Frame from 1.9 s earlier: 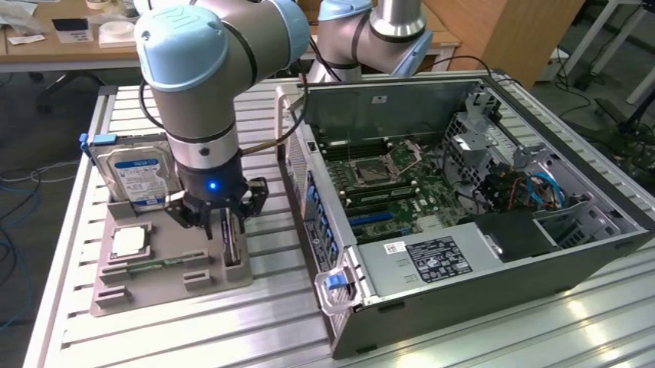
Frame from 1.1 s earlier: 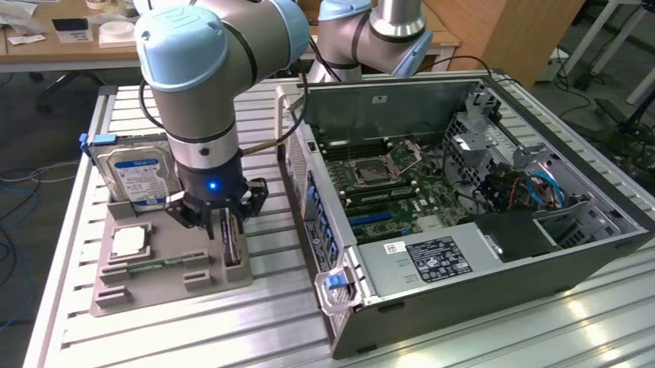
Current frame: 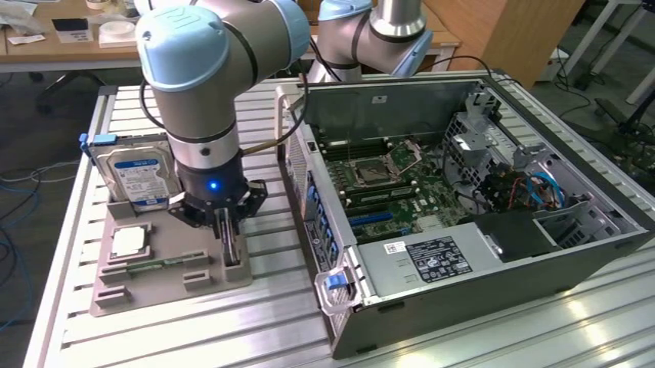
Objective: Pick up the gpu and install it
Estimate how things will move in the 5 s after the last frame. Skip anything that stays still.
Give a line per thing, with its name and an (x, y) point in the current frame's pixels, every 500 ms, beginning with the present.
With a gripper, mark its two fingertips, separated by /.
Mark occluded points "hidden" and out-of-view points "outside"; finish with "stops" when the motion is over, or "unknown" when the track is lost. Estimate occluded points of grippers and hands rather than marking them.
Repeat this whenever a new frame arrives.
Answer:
gripper: (235, 232)/(218, 235) (235, 232)/(218, 235) (236, 232)/(219, 235) (235, 232)/(219, 235) (233, 232)/(221, 235) (233, 232)/(221, 235) (233, 232)/(221, 235) (233, 232)/(221, 235) (233, 229)/(221, 232) (232, 224)/(220, 227) (231, 219)/(219, 222)

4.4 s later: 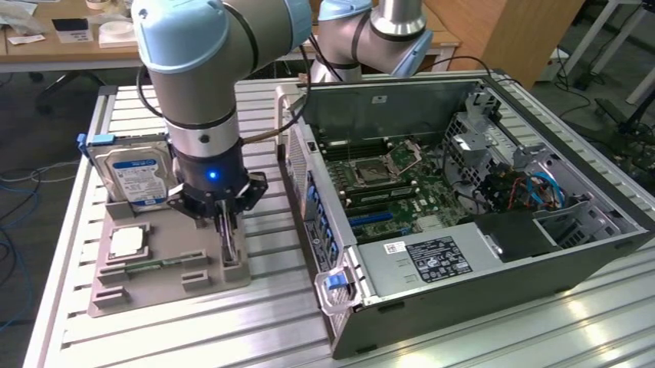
graphics card: (226, 225) (225, 221) (224, 216) (223, 212) (222, 208) (222, 206) (221, 206) (221, 204) (220, 200) (218, 194) (217, 185)
gripper: (232, 226)/(220, 228) (232, 220)/(219, 223) (231, 215)/(218, 218) (230, 210)/(217, 213) (230, 210)/(217, 213) (229, 210)/(216, 212) (228, 210)/(215, 212) (228, 208)/(215, 210) (227, 203)/(214, 205) (226, 196)/(212, 198) (225, 188)/(211, 190)

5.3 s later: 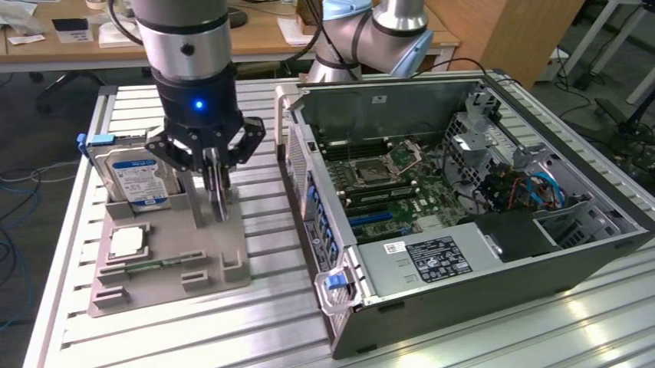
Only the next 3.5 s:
graphics card: (216, 179) (215, 169) (213, 158) (211, 148) (210, 138) (208, 130) stops
gripper: (224, 183)/(210, 185) (223, 173)/(208, 175) (221, 164)/(206, 165) (220, 154)/(204, 156) (218, 145)/(202, 147) (217, 137)/(200, 139) stops

